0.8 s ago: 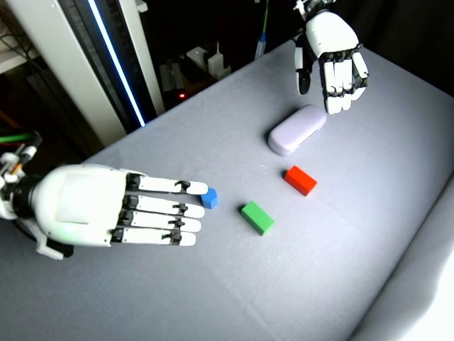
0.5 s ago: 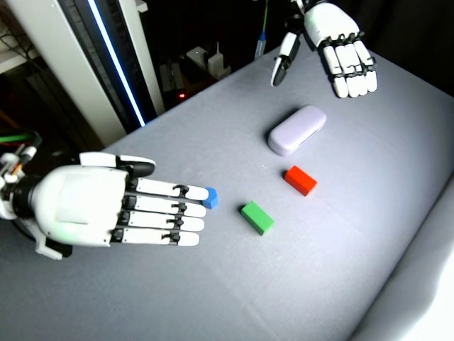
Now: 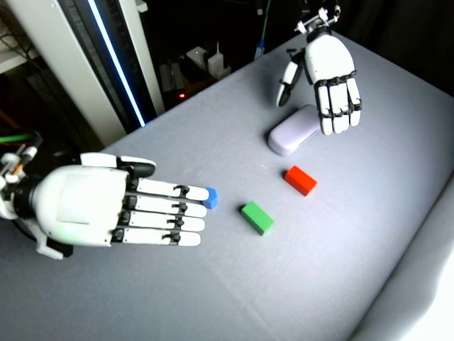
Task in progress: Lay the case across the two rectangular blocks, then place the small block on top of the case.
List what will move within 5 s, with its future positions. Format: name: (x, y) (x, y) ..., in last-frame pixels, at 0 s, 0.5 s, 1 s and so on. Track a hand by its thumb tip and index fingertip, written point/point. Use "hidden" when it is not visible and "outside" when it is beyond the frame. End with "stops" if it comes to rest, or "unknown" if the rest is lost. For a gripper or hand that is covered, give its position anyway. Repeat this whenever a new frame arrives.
lavender case: (297, 130) (297, 126) (298, 122) (302, 143) (287, 180) (283, 186) (287, 194) stops
left robot hand: (154, 168)/(209, 194) (155, 169)/(209, 193) (156, 170)/(209, 192) (158, 170)/(211, 193) (160, 168)/(214, 189) (160, 168)/(214, 189) (160, 168)/(214, 190) (159, 169)/(214, 189) (163, 169)/(218, 186) (176, 178)/(226, 186) (194, 190)/(230, 191)
right robot hand: (280, 105)/(328, 134) (287, 107)/(326, 132) (294, 109)/(324, 131) (299, 129)/(336, 153) (285, 163)/(316, 194) (282, 168)/(311, 200) (282, 171)/(319, 210) (282, 151)/(327, 183) (286, 115)/(347, 126) (286, 88)/(357, 83) (285, 80)/(358, 71)

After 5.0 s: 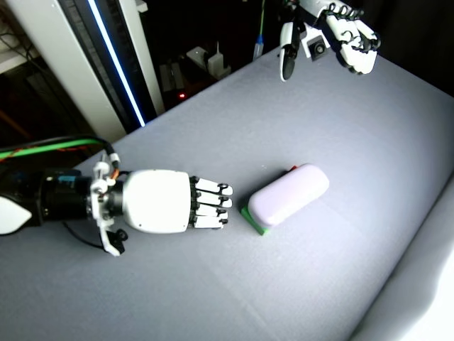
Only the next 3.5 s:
left robot hand: (194, 190)/(230, 191) (201, 195)/(224, 194) (206, 189)/(228, 186) (220, 183)/(241, 179) (263, 179)/(286, 174) (279, 185)/(300, 178) (279, 185)/(304, 178) (278, 185)/(311, 175)
right robot hand: (285, 80)/(358, 71) (286, 81)/(358, 72) (286, 81)/(358, 73) (286, 82)/(357, 74) (281, 83)/(353, 78) (281, 85)/(350, 82) stops

